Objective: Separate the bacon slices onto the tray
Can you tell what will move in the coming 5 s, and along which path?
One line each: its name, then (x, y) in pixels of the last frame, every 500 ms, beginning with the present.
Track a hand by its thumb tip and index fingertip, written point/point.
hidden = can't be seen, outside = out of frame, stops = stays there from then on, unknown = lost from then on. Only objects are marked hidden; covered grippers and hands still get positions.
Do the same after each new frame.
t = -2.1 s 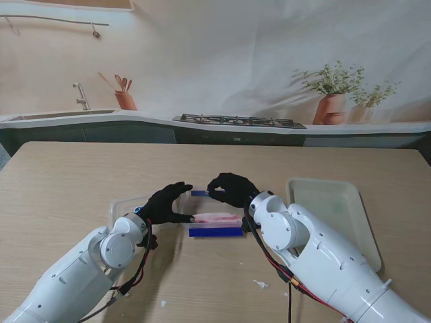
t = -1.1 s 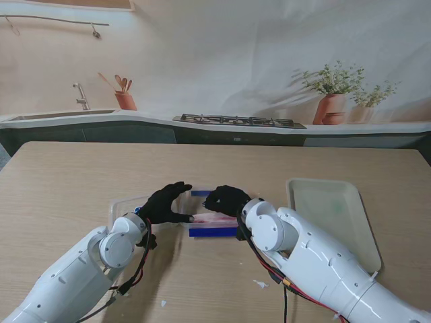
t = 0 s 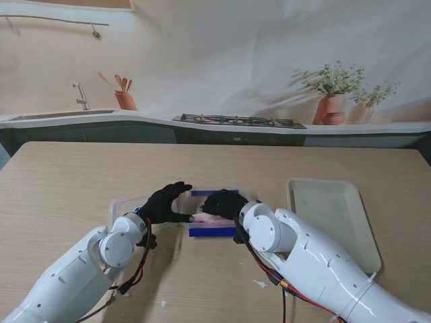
bacon slice: (217, 219) (215, 218) (217, 217) (217, 217) (217, 217) (217, 217) (215, 213) (224, 199) (257, 186) (295, 185) (309, 191)
right hand: (203, 211)/(201, 208) (208, 214)/(205, 210) (214, 218)/(210, 209) (217, 219)/(212, 210) (217, 220)/(212, 211) (218, 220)/(212, 211) (216, 215)/(210, 206) (226, 199)/(220, 191) (260, 186)/(254, 177) (296, 186)/(290, 177) (309, 193)/(303, 184)

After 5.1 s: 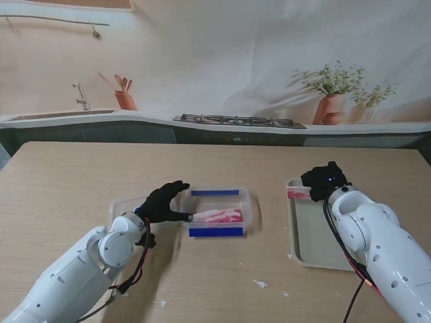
bacon slice: (312, 192) (317, 190) (318, 194) (318, 195) (317, 197) (317, 199) (319, 201) hidden (319, 201) stops
right hand: (311, 194)/(305, 185) (317, 192)/(310, 182) (319, 196)/(312, 185) (317, 198)/(310, 186) (316, 200)/(308, 186) (313, 196)/(304, 183) (304, 182)/(295, 168) (253, 180)/(244, 172) (219, 194)/(212, 188) (211, 202)/(206, 198) (213, 207)/(209, 203)

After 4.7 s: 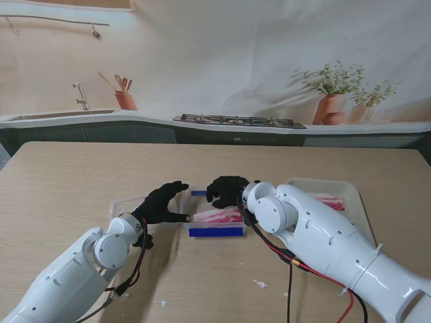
right hand: (213, 204)/(209, 201) (213, 209)/(209, 205) (211, 215)/(207, 209) (212, 216)/(209, 209) (211, 215)/(209, 207) (212, 216)/(209, 211) stops

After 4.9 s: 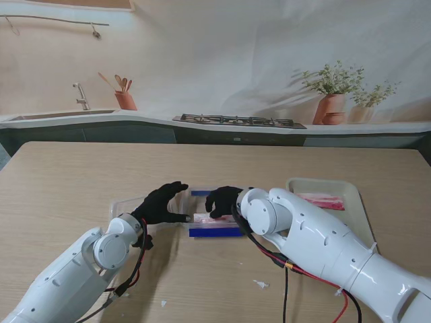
right hand: (211, 216)/(208, 211) (213, 220)/(209, 212) (215, 220)/(210, 212) (216, 218)/(210, 208) (217, 219)/(210, 210) (219, 219)/(211, 208) (217, 218)/(210, 207) (215, 219)/(209, 208) (214, 219)/(211, 211) (216, 220)/(212, 213) (219, 220)/(213, 214)

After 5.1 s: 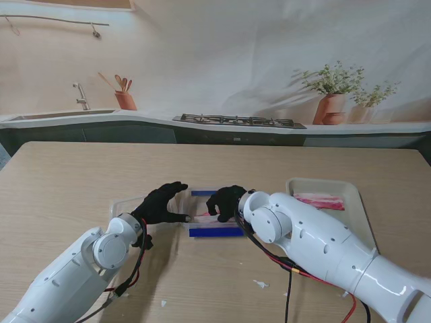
bacon slice: (218, 219) (230, 209) (262, 193) (307, 204) (319, 219) (317, 228) (318, 227) (320, 227) (320, 227) (320, 227) hidden
right hand: (220, 220)/(213, 214) (232, 207)/(225, 202) (265, 190)/(257, 184) (310, 203)/(302, 195) (321, 218)/(313, 210) (318, 225)/(310, 218) (319, 224)/(312, 216) (319, 222)/(314, 213) (306, 210)/(300, 197) (288, 202)/(282, 186) (260, 206)/(253, 191)

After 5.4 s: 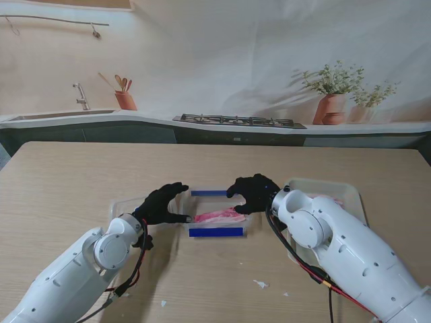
bacon slice: (220, 216) (220, 215) (221, 215) (221, 216) (220, 217) (220, 217) (220, 217) (221, 218) (223, 224) stops
left hand: (191, 219)/(189, 187) (192, 219)/(189, 187) (192, 218)/(190, 186) (192, 219)/(190, 187) (191, 219)/(189, 187) (191, 219)/(189, 187) (191, 220)/(189, 187) (191, 220)/(189, 187) (191, 220)/(189, 187) (192, 221)/(192, 189) (194, 223)/(197, 191)
right hand: (235, 209)/(228, 196) (228, 206)/(222, 196) (222, 205)/(216, 195) (216, 210)/(209, 200) (209, 218)/(202, 208) (208, 220)/(203, 211) (208, 221)/(204, 213) (208, 222)/(205, 214) stops

